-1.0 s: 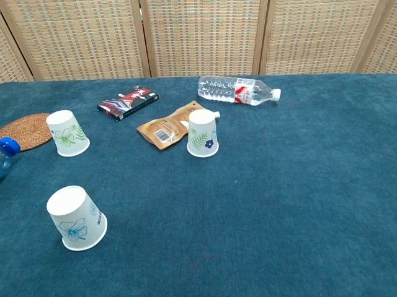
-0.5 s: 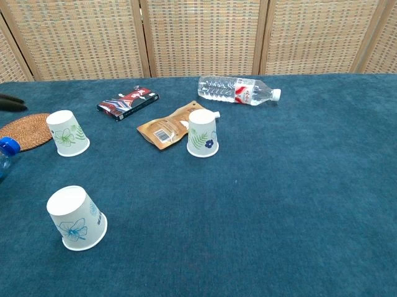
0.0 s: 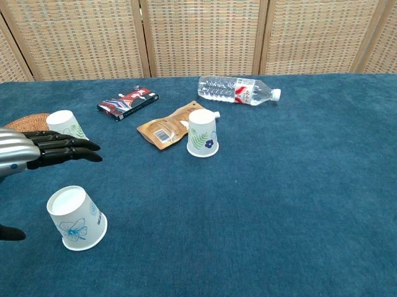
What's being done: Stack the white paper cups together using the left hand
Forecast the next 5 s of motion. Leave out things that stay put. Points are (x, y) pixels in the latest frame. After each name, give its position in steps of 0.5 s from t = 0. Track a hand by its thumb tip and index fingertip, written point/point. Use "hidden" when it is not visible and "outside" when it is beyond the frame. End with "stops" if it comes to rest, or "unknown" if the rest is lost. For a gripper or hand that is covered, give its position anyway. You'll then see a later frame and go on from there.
white paper cup with light blue flower: (77, 218) (77, 218) (93, 175) (151, 73) (182, 86) (194, 98) (200, 114) (203, 130) stops
white paper cup with green flower: (68, 133) (68, 133) (68, 133) (68, 133) (68, 133) (68, 133) (68, 133) (68, 133) (68, 133) (69, 133) (75, 127)
left robot hand: (24, 236)/(102, 159) (55, 226)/(90, 196) (76, 182)/(102, 153) (139, 75)/(156, 47) (173, 86)/(187, 63) (187, 98)/(198, 77) (185, 108)/(211, 76) (143, 89)/(176, 37) (41, 126)/(71, 84) (46, 139)/(66, 110) (63, 130)/(69, 106)

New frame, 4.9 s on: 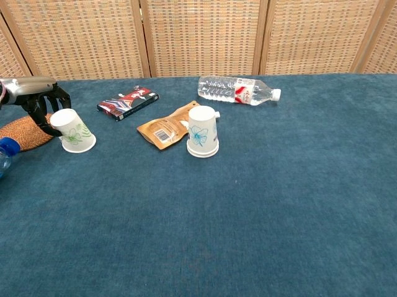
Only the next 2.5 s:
white paper cup with green flower: (73, 131) (84, 111) (166, 66) (198, 85) (201, 95) (203, 106)
left robot hand: (61, 134)/(68, 111) (71, 114)/(76, 88) (151, 72)/(156, 39) (185, 89)/(188, 61) (189, 98)/(192, 71) (186, 103)/(199, 77)

